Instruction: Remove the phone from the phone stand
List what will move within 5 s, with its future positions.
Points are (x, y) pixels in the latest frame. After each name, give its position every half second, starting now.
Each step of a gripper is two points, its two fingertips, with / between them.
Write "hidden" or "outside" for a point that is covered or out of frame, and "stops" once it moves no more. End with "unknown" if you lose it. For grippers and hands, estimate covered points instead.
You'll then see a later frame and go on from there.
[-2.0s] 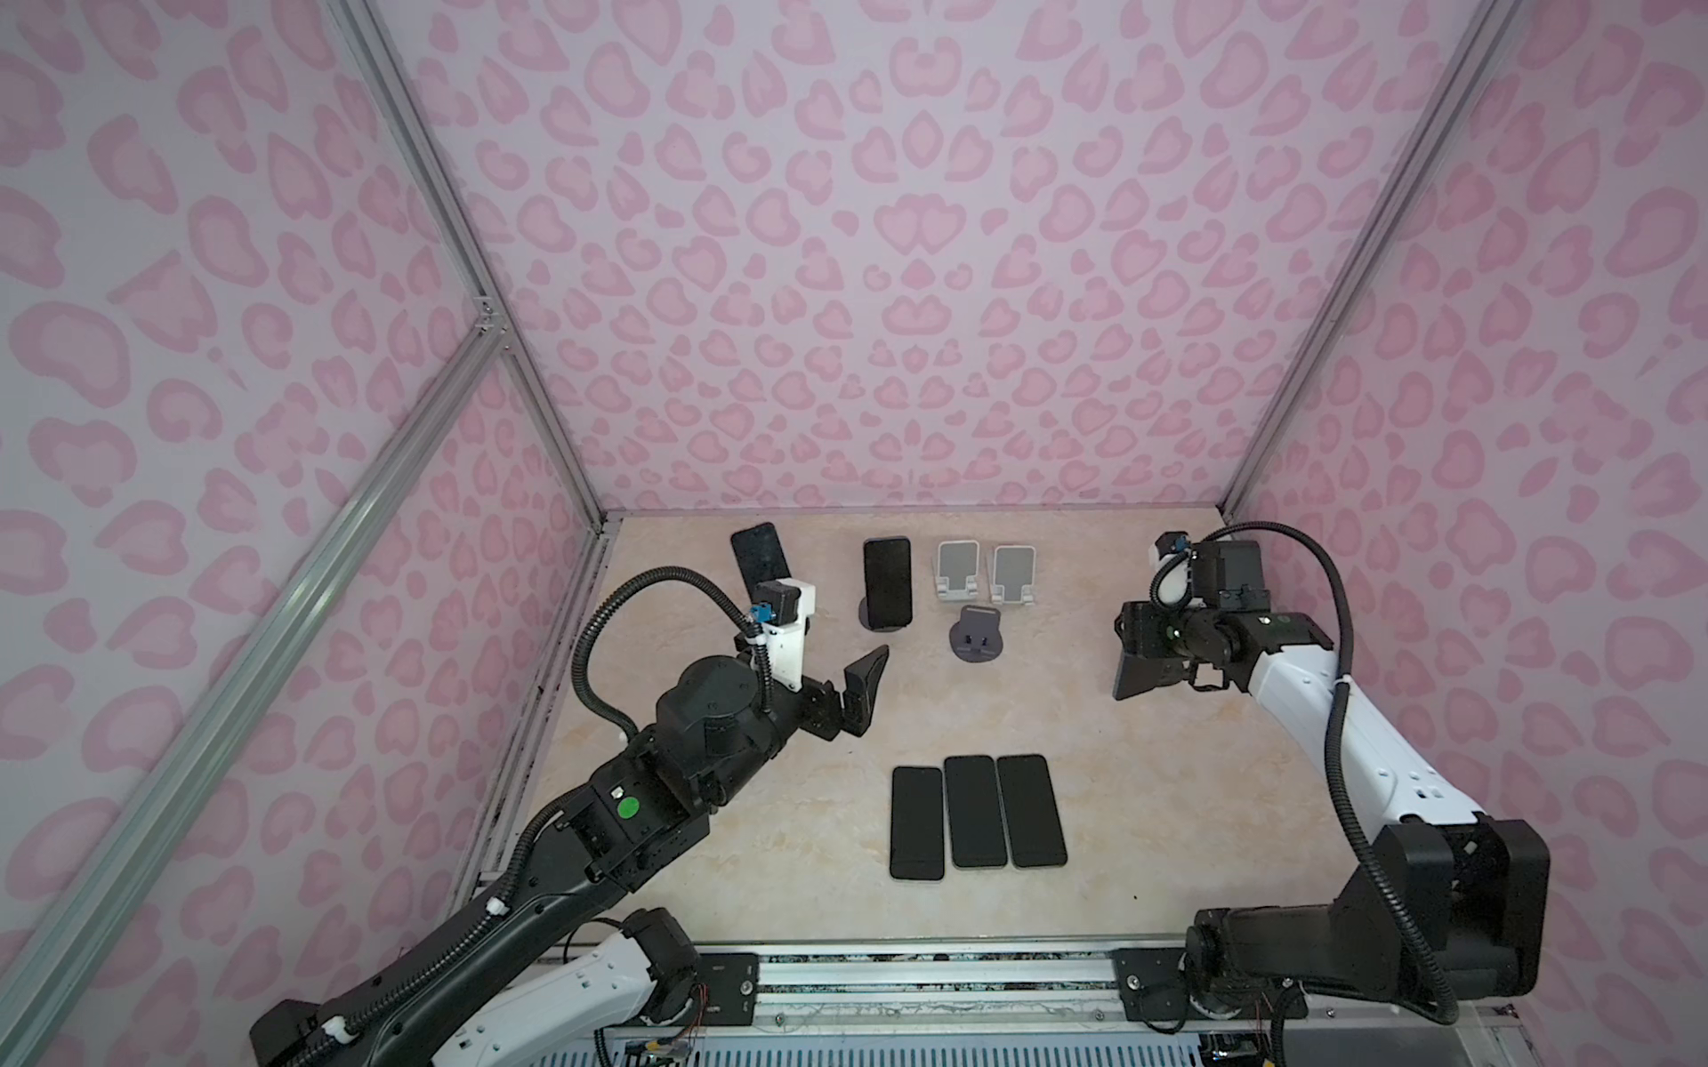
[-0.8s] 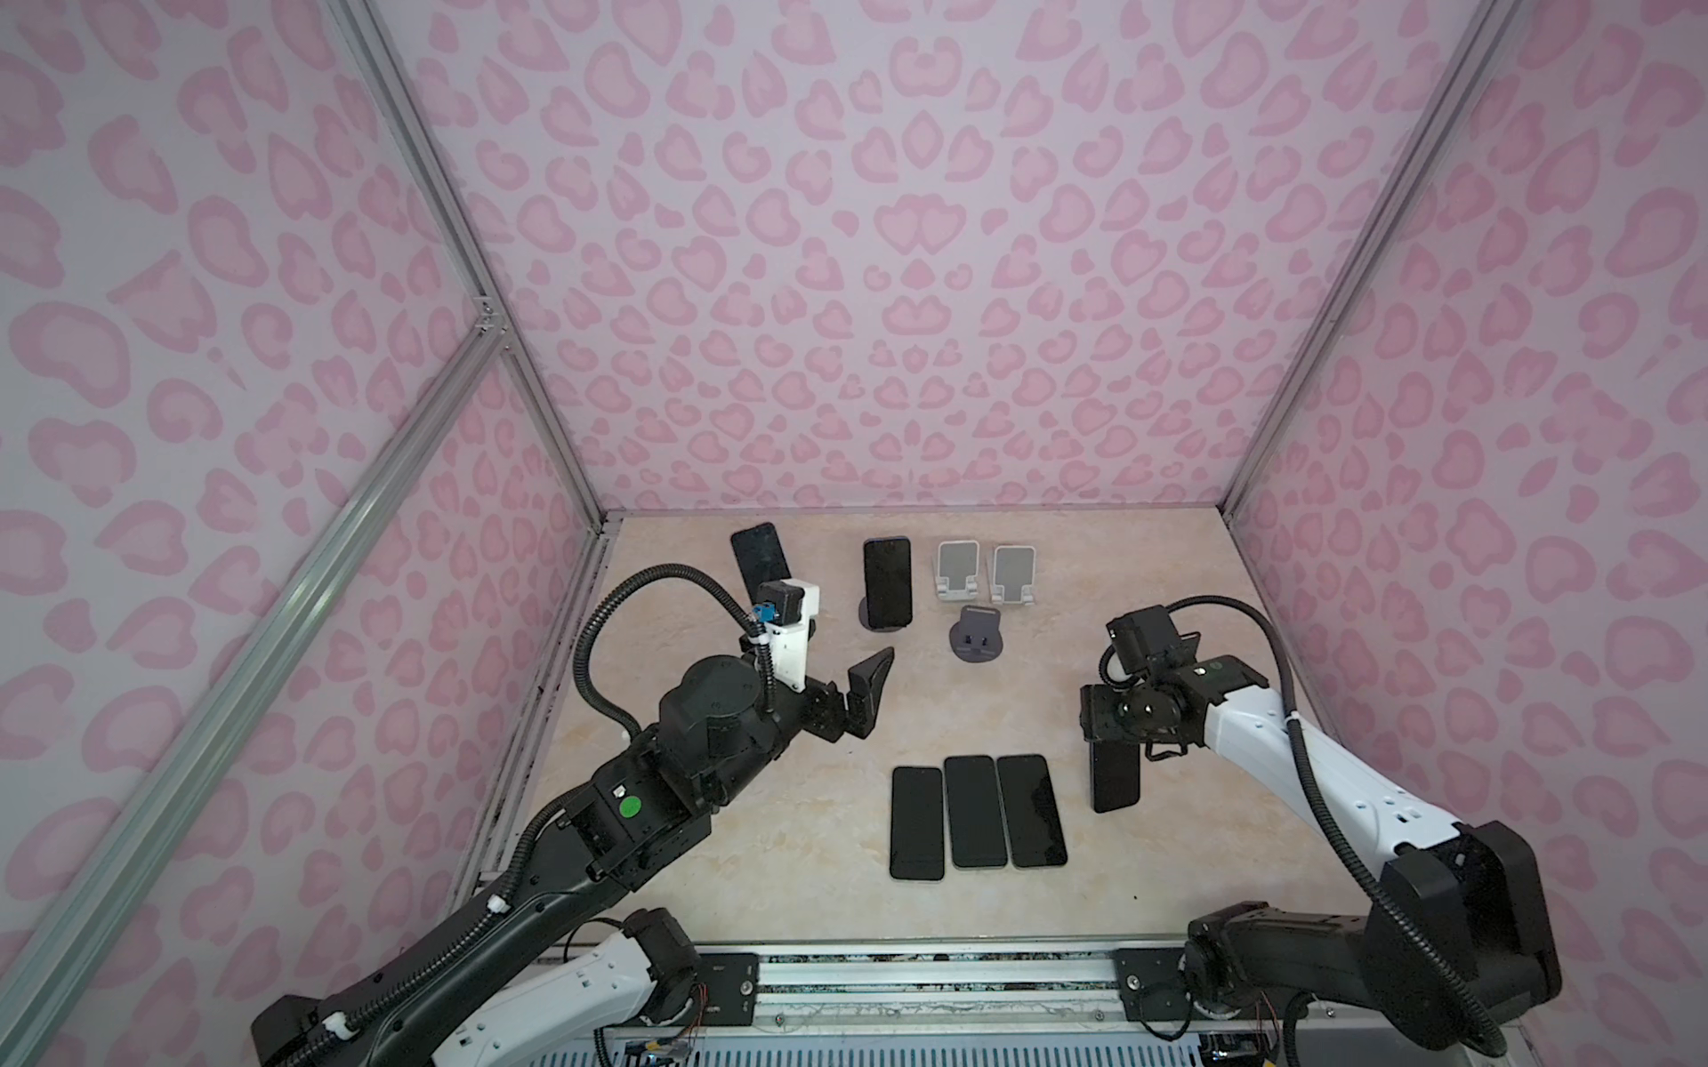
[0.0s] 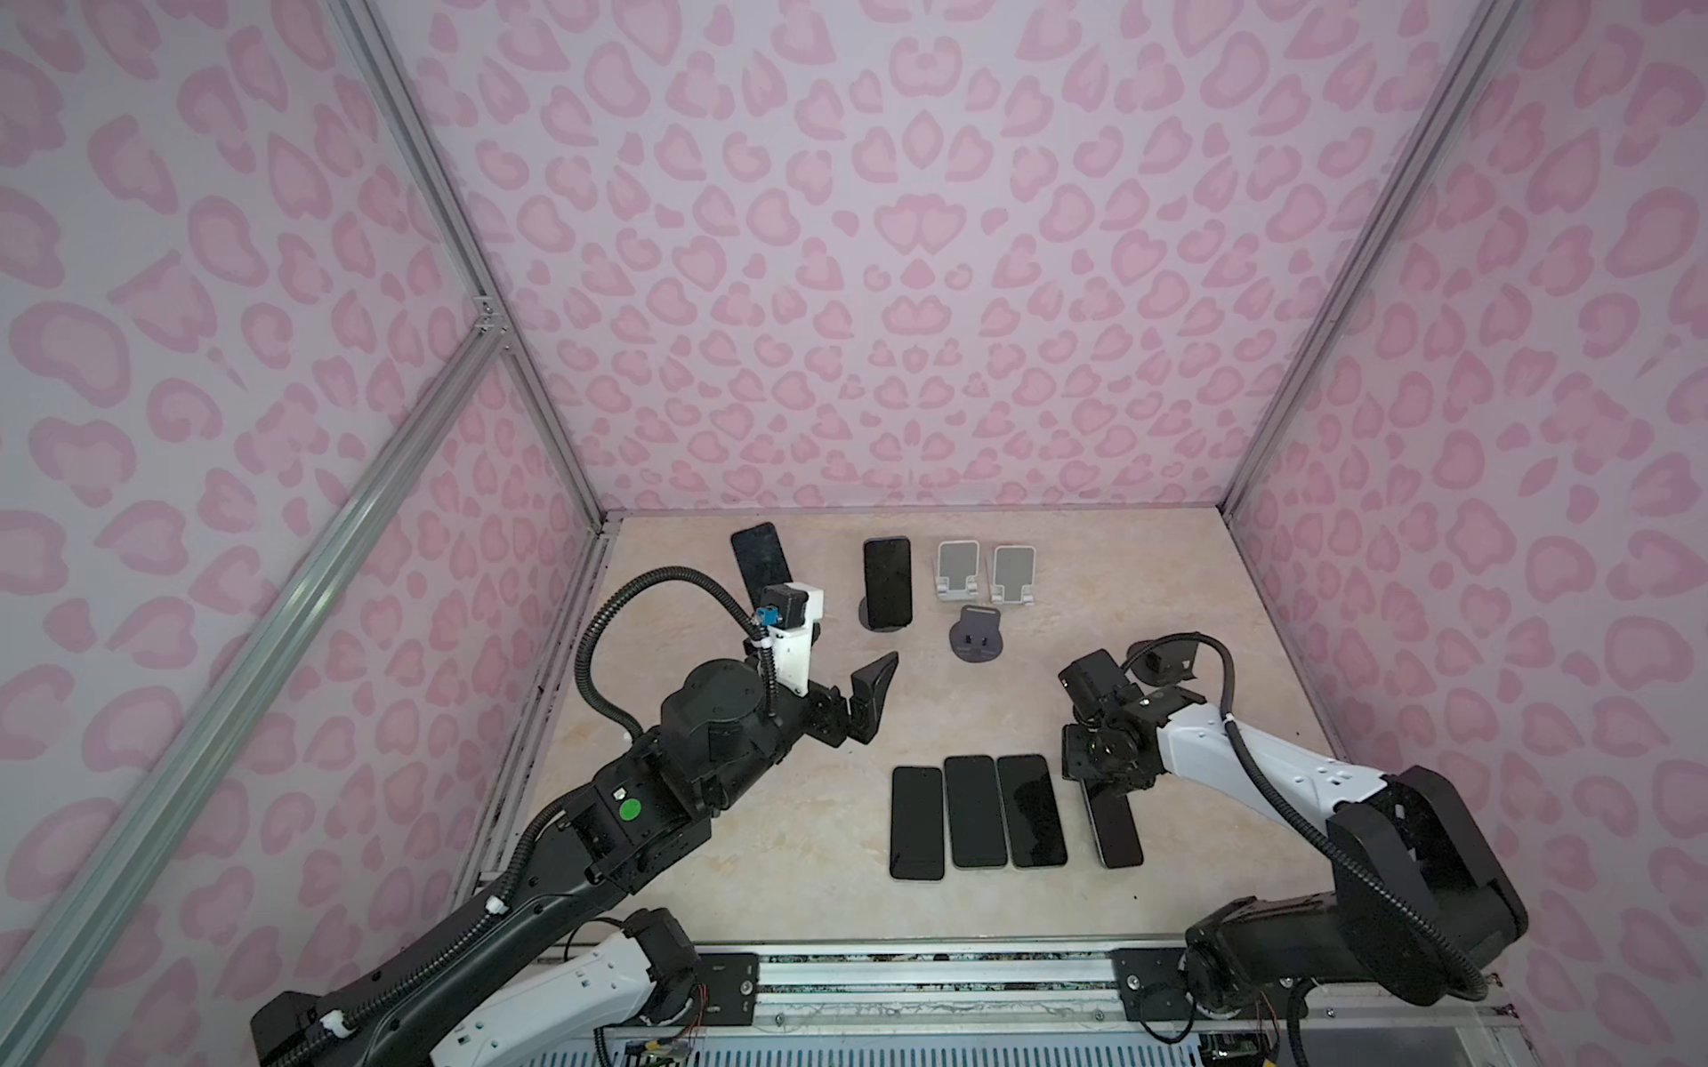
robot's left gripper: (822, 628)/(896, 657) (823, 628)/(897, 659) (822, 628)/(897, 658) (824, 631)/(899, 663) (829, 633)/(903, 666) (828, 632)/(903, 665) (806, 618)/(884, 631) (831, 581)/(901, 577) (859, 573)/(923, 572) stops
robot's right gripper: (1071, 763)/(1117, 767) (1074, 762)/(1110, 768) (1064, 749)/(1107, 760) (1094, 751)/(1162, 778) (1170, 820)/(1171, 822) (1120, 815)/(1122, 817) (1103, 680)/(1130, 697) (1039, 629)/(1089, 639) stops

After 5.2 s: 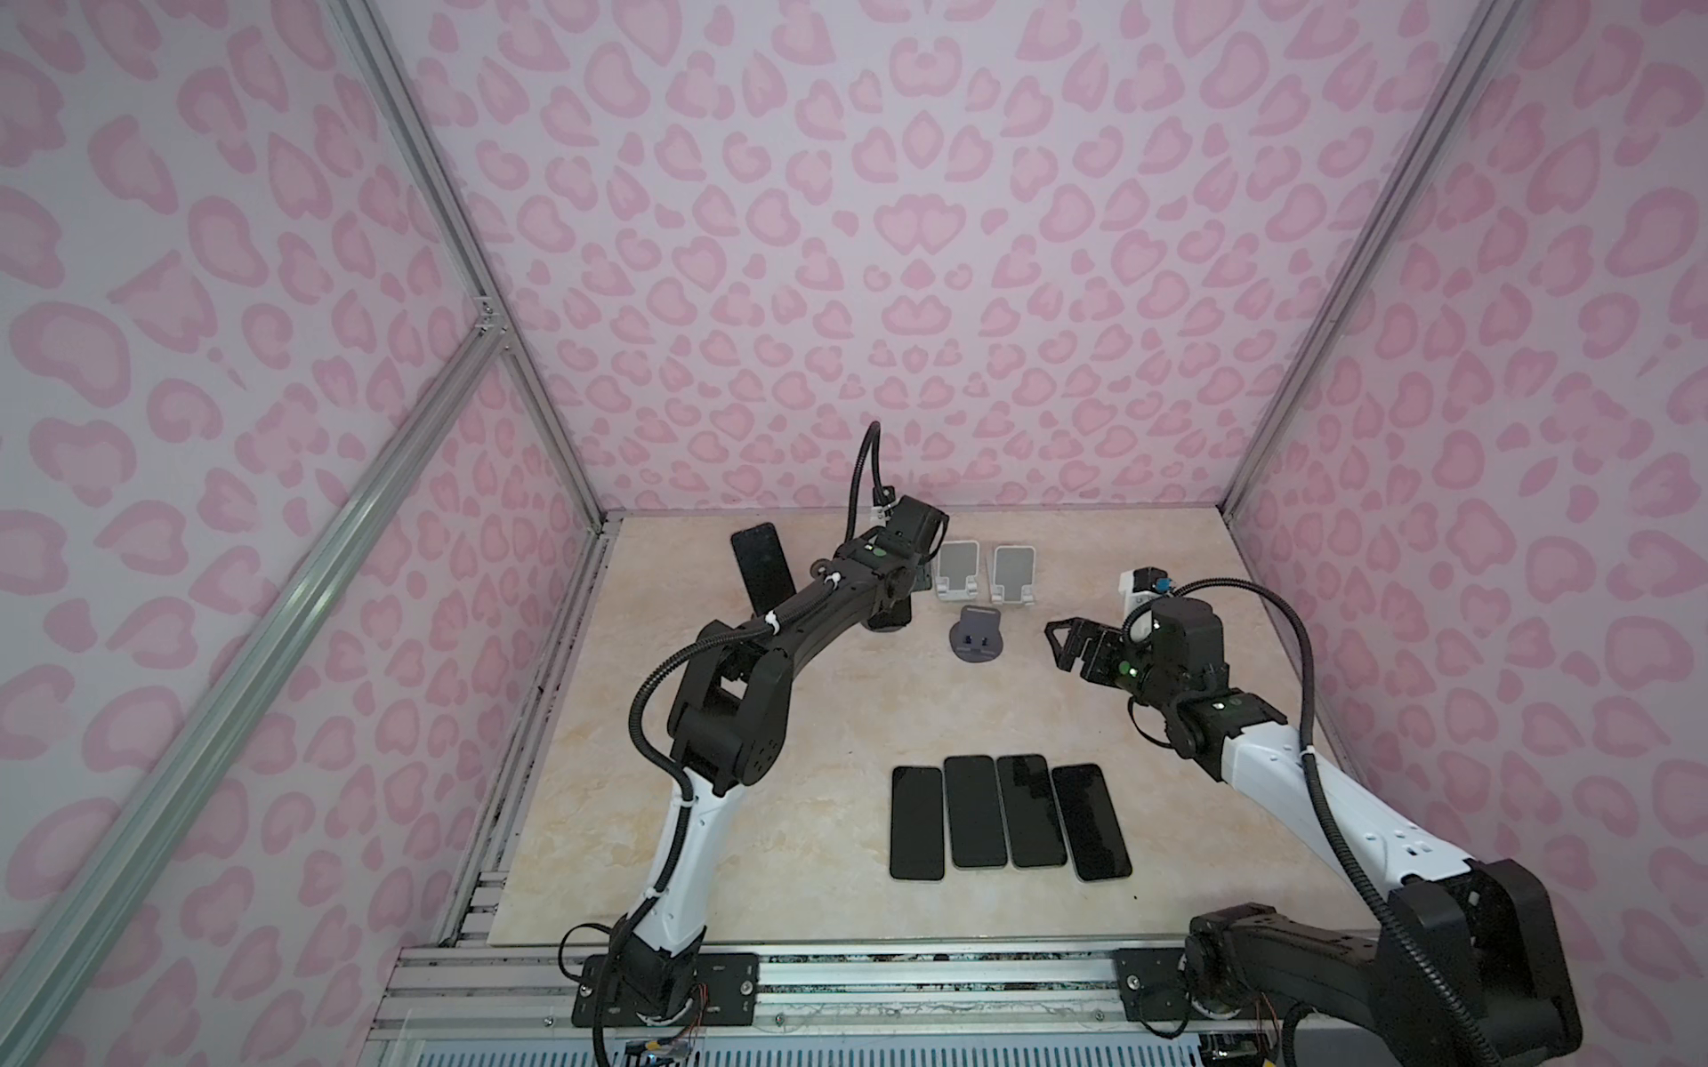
black phone: (886, 582) hidden hidden hidden hidden (820, 779) (836, 806) (849, 821) stops
robot's left gripper: (861, 565)/(912, 562) (859, 565)/(905, 562) (860, 567)/(908, 568) (829, 576)/(884, 576) (796, 684)/(853, 684) (793, 750)/(849, 749) (815, 778)/(870, 779) (828, 795)/(881, 797) (828, 799)/(881, 802) (831, 798)/(884, 800) (835, 792)/(893, 792)
robot's right gripper: (1048, 627)/(1100, 641) (1056, 622)/(1107, 637) (1057, 622)/(1107, 637) (1041, 629)/(1087, 641) (1029, 660)/(1075, 664) (1045, 656)/(1095, 664) stops

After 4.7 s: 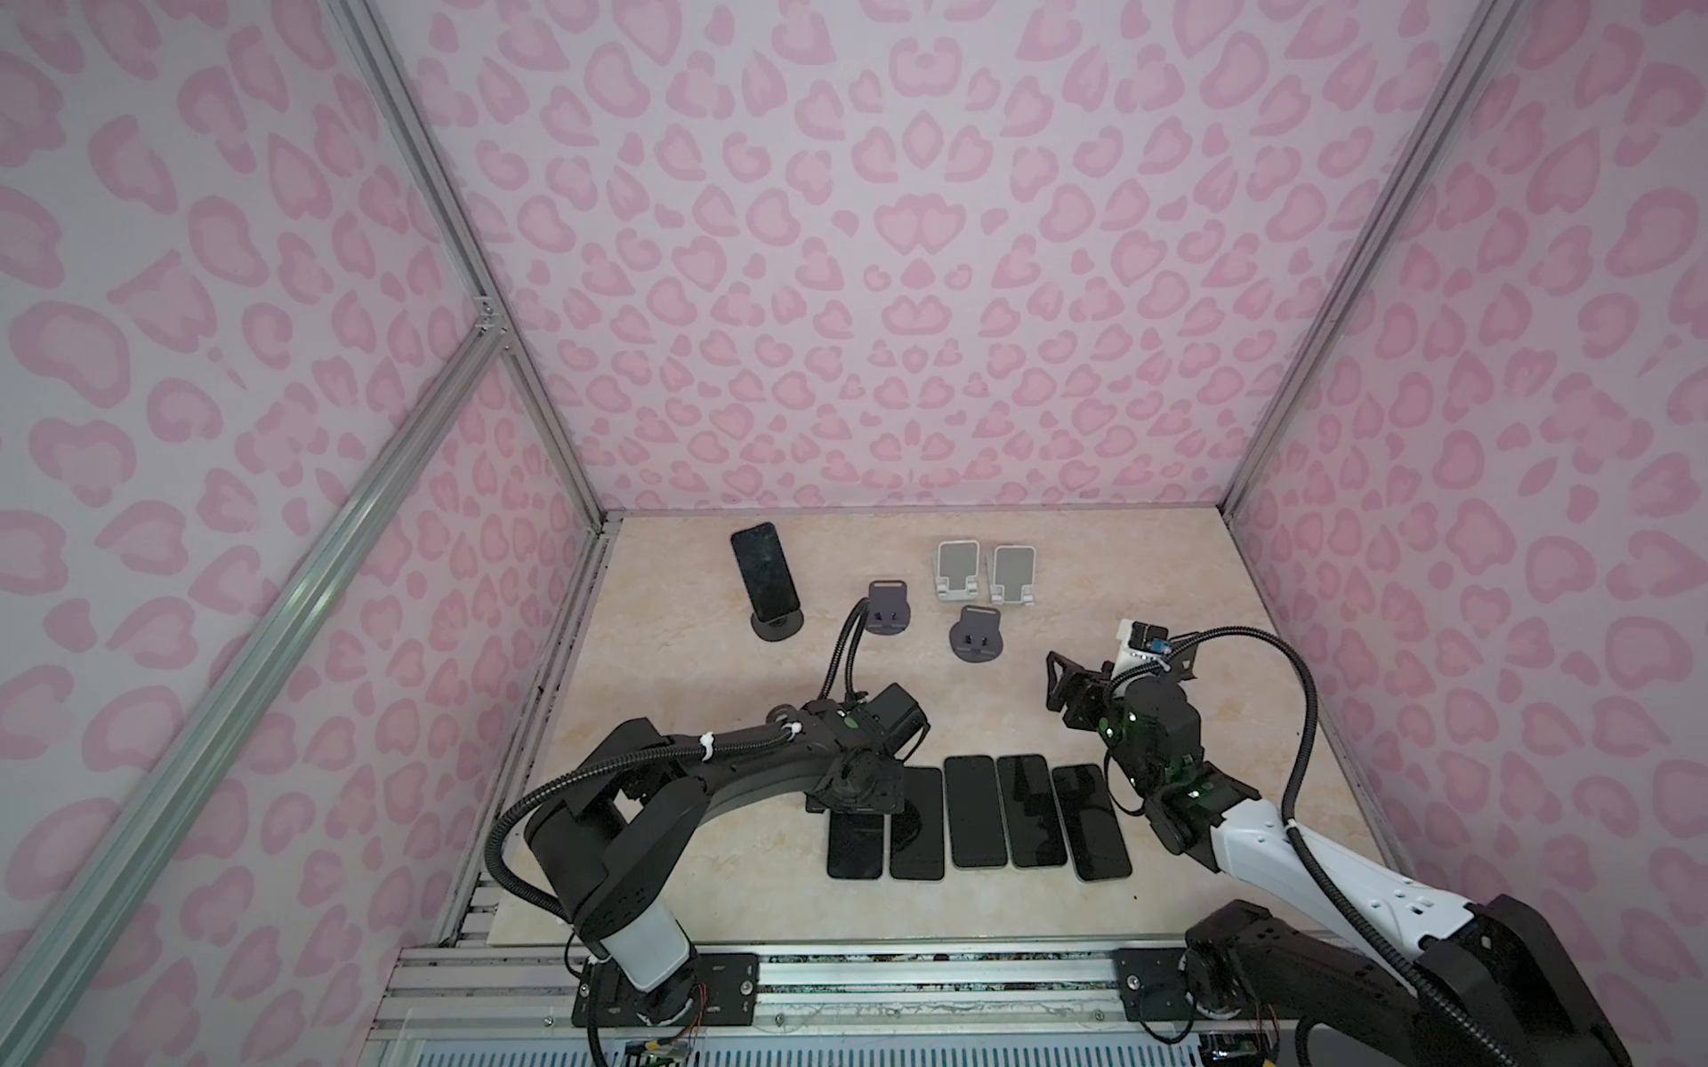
robot's left gripper: (833, 797)/(888, 798) (838, 772)/(897, 772) (776, 634)/(854, 623) (731, 600)/(803, 576) (740, 577)/(803, 563) (742, 584)/(802, 571) (743, 591)/(801, 576) (744, 589)/(796, 575) (746, 588)/(791, 576) (739, 583)/(787, 571) (728, 640)/(783, 626)

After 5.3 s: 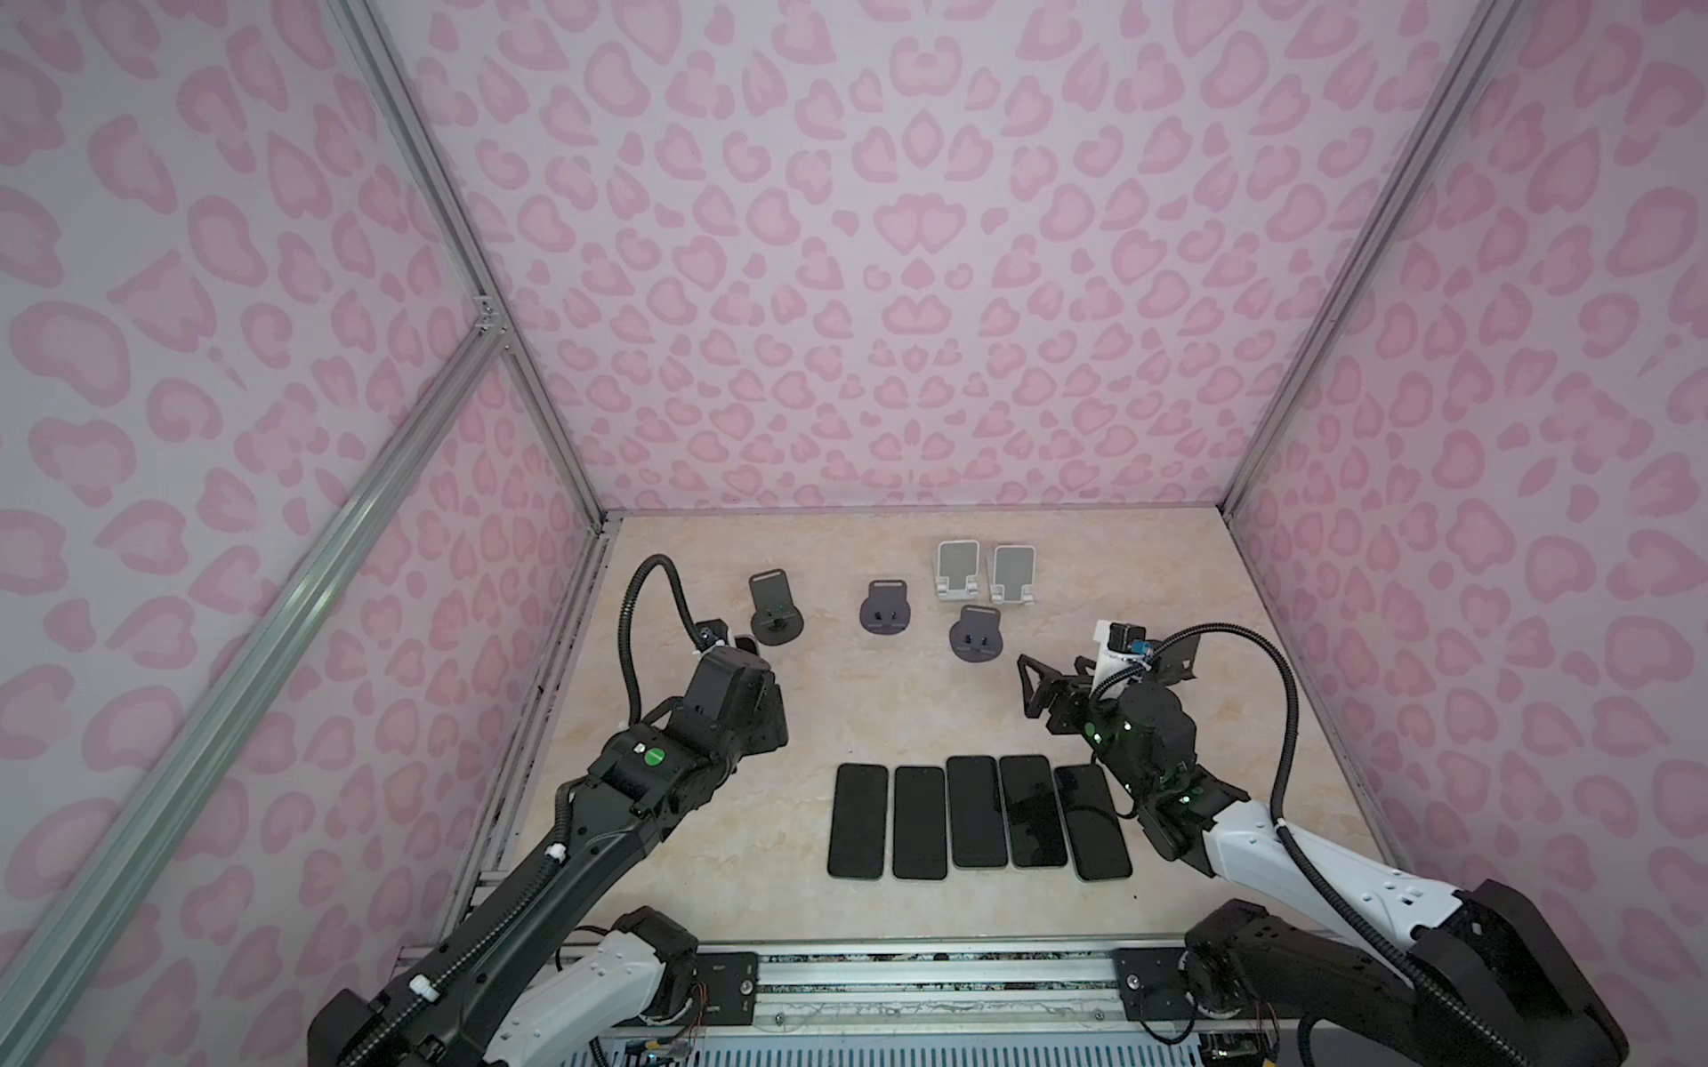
black phone: (758, 710) (769, 758) (779, 783) (789, 802) (795, 814) stops
robot's left gripper: (716, 710)/(774, 700) (736, 760)/(794, 756) (747, 801)/(803, 796) (766, 813)/(821, 813) (775, 818)/(829, 820) (772, 826)/(826, 828) (772, 826)/(826, 829) (772, 829)/(826, 831) (770, 829)/(826, 832) (771, 823)/(829, 825) (757, 750)/(825, 749)

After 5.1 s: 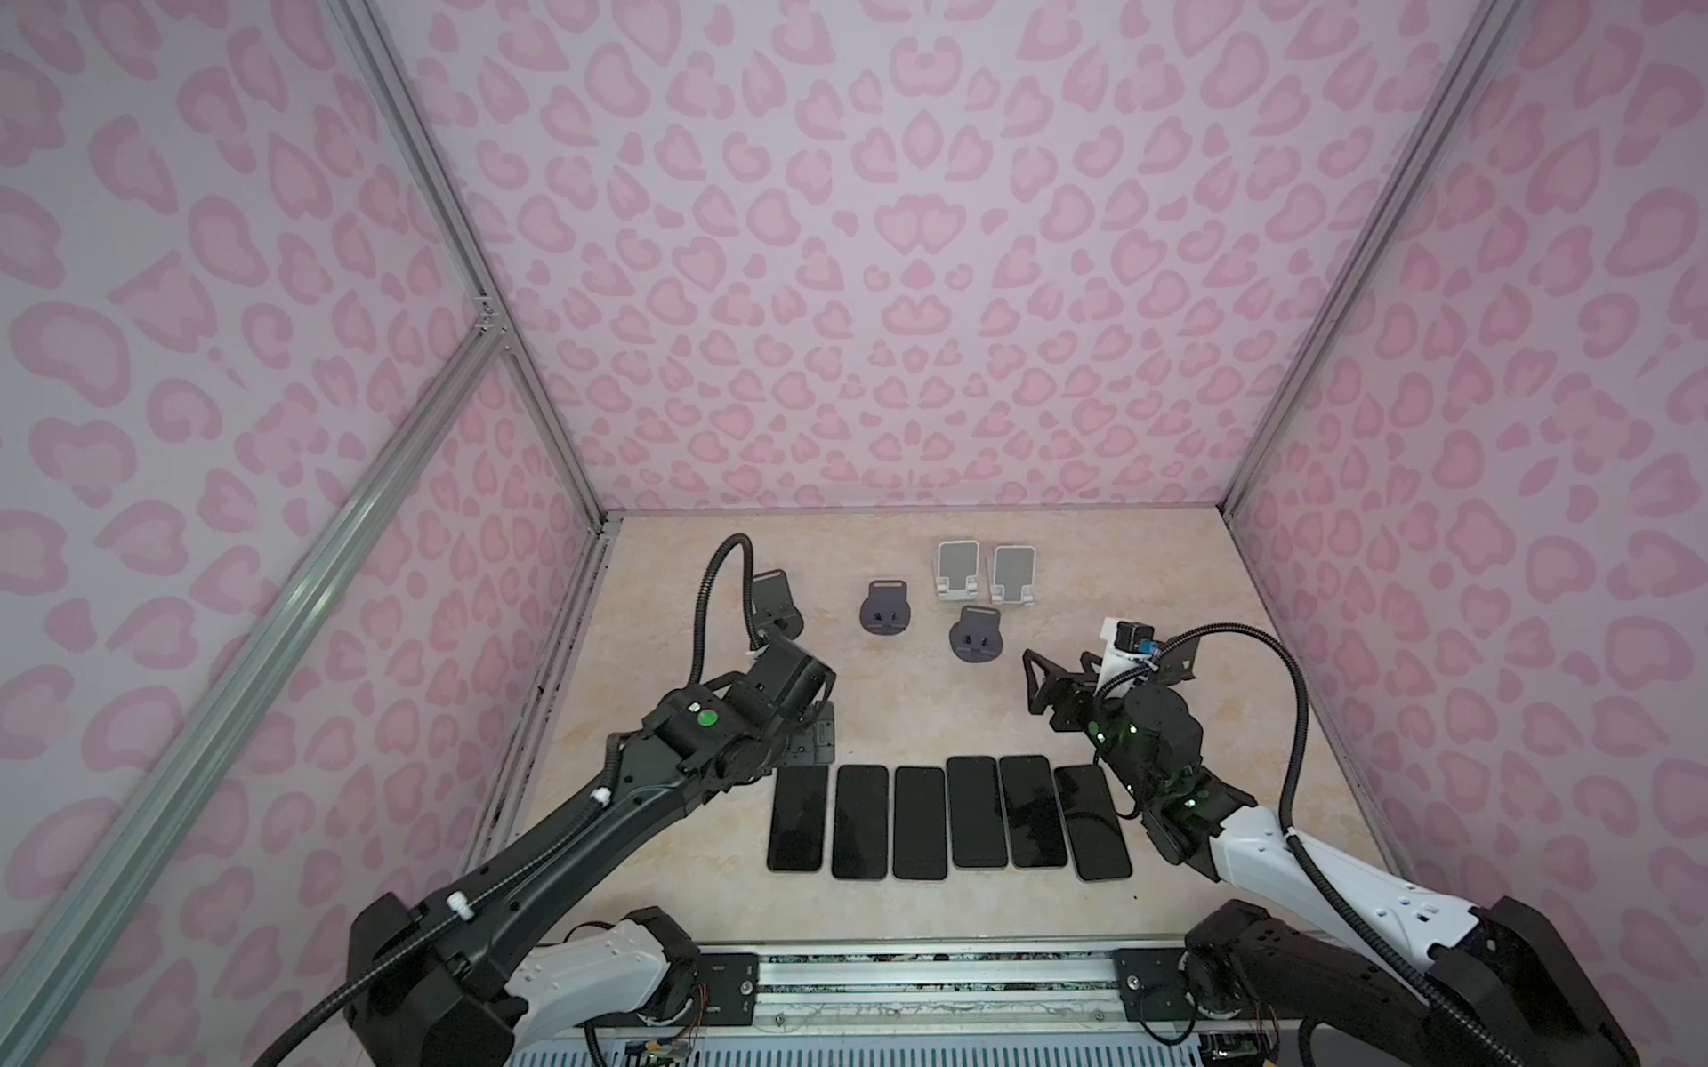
dark round-base phone stand: (1161, 659) (1161, 659) (1161, 659) (1158, 661) (1153, 664) (1153, 664) (1150, 660) (1129, 648) (1040, 617) (1034, 633) (1034, 634)
robot's left gripper: (744, 732)/(821, 729) (748, 701)/(819, 697) (799, 661)/(868, 667) (806, 662)/(874, 670) (804, 670)/(873, 679) (802, 676)/(870, 686) (798, 680)/(865, 690) (798, 680)/(866, 689) (780, 686)/(848, 690) (773, 695)/(840, 694) (772, 701)/(838, 697)
robot's right gripper: (1026, 653)/(1080, 656) (1136, 590)/(1202, 608) (1160, 592)/(1215, 611) (1140, 607)/(1185, 632) (1124, 622)/(1171, 648) (1134, 624)/(1194, 654) (1142, 640)/(1182, 663) (1128, 633)/(1163, 650) (1024, 602)/(1059, 607) (1013, 619)/(1048, 620) (1019, 618)/(1054, 619)

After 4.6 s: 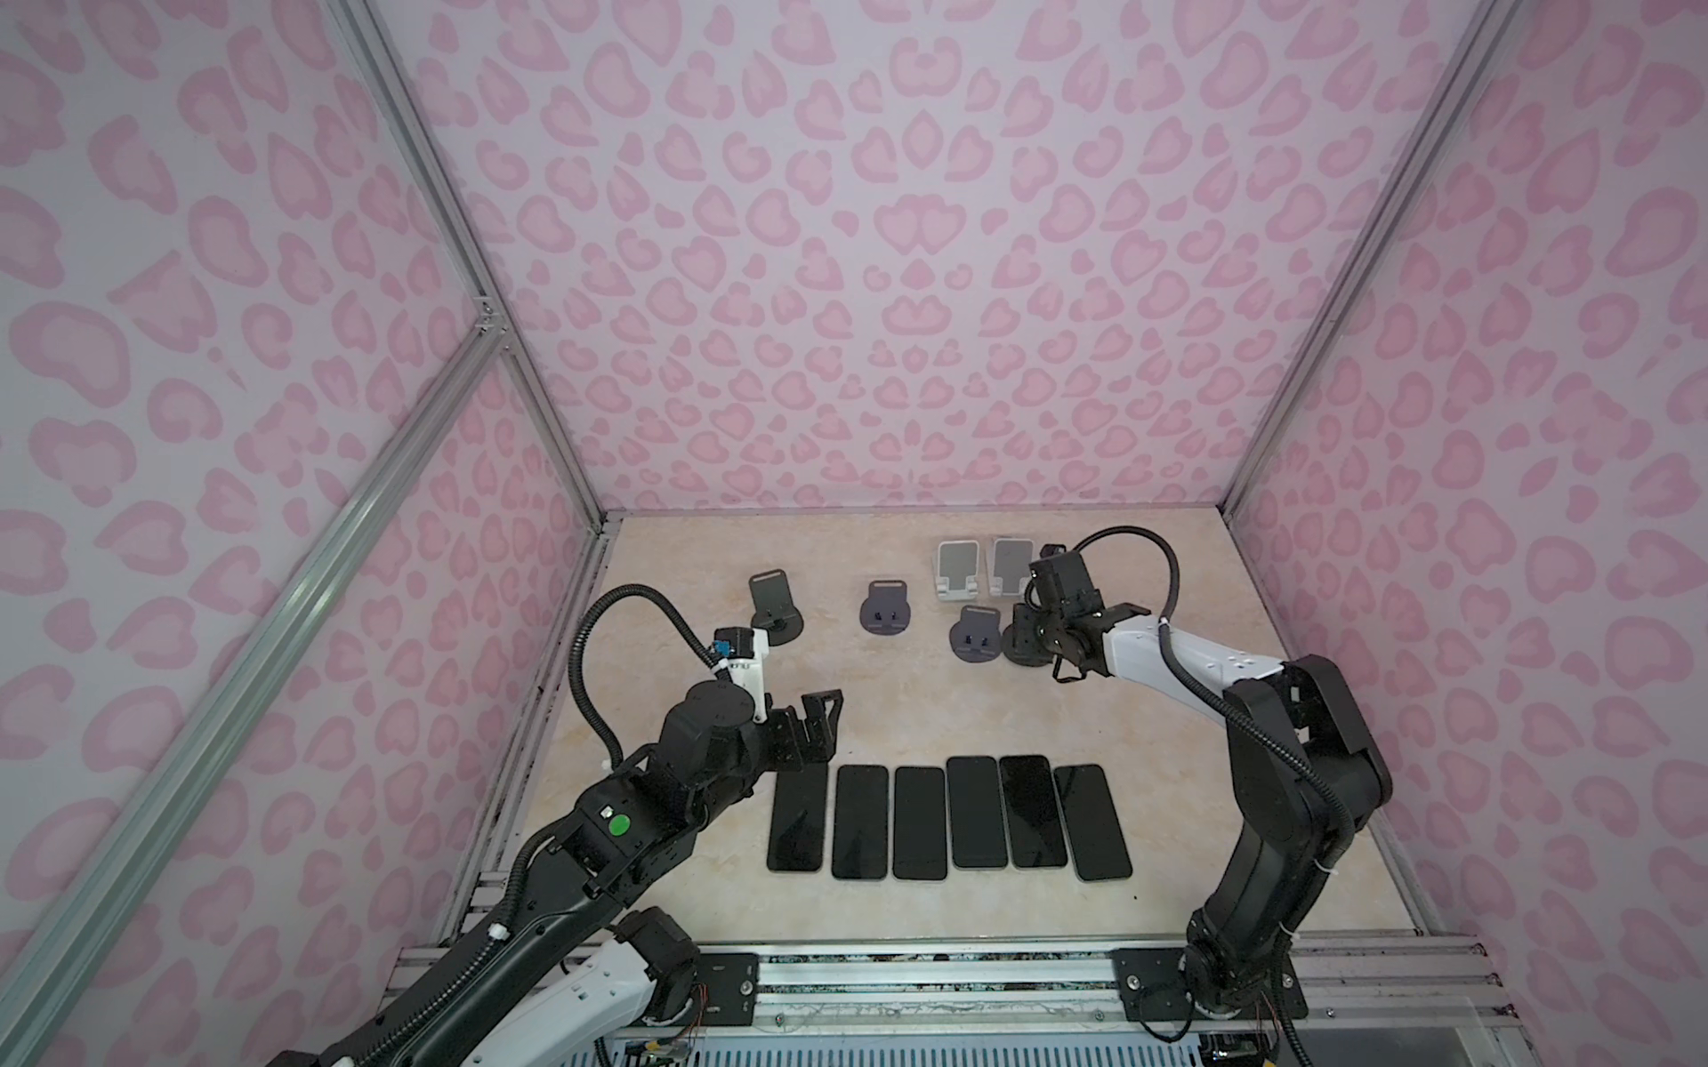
robot's left gripper: (773, 697)/(840, 695) (769, 702)/(837, 698) (741, 686)/(814, 676) (703, 681)/(782, 679) (649, 694)/(722, 683) (631, 684)/(698, 668) (645, 658)/(711, 646) stops
robot's right gripper: (1016, 624)/(1051, 626) (1021, 614)/(1057, 615) (1034, 587)/(1093, 589) (1051, 596)/(1129, 590) (1099, 598)/(1181, 592) (1134, 610)/(1215, 610) (1126, 673)/(1200, 674) (1146, 634)/(1218, 650) stops

